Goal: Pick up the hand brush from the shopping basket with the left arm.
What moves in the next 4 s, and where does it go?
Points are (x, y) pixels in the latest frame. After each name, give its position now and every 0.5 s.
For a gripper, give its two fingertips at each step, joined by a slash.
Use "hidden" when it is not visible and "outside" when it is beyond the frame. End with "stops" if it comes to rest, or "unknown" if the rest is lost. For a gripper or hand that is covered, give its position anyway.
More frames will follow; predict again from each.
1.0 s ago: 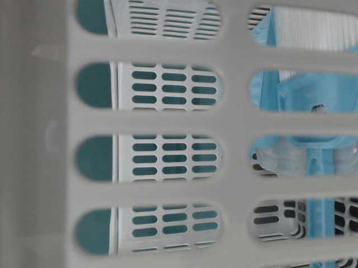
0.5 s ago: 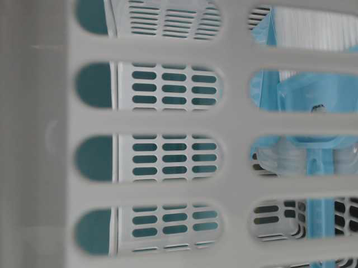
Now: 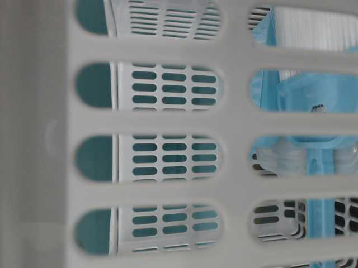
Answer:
blue hand brush: (319, 106) (319, 106) (319, 106) (319, 106) (313, 101) (235, 89) (194, 84) (210, 84) (226, 84)
robot gripper: outside (138, 214)/(134, 207) (269, 220)/(265, 208) (352, 225)/(349, 209) (351, 225)/(347, 211) (226, 197)/(220, 197) (148, 173)/(141, 177) (153, 164)/(147, 160) (159, 156)/(152, 143)

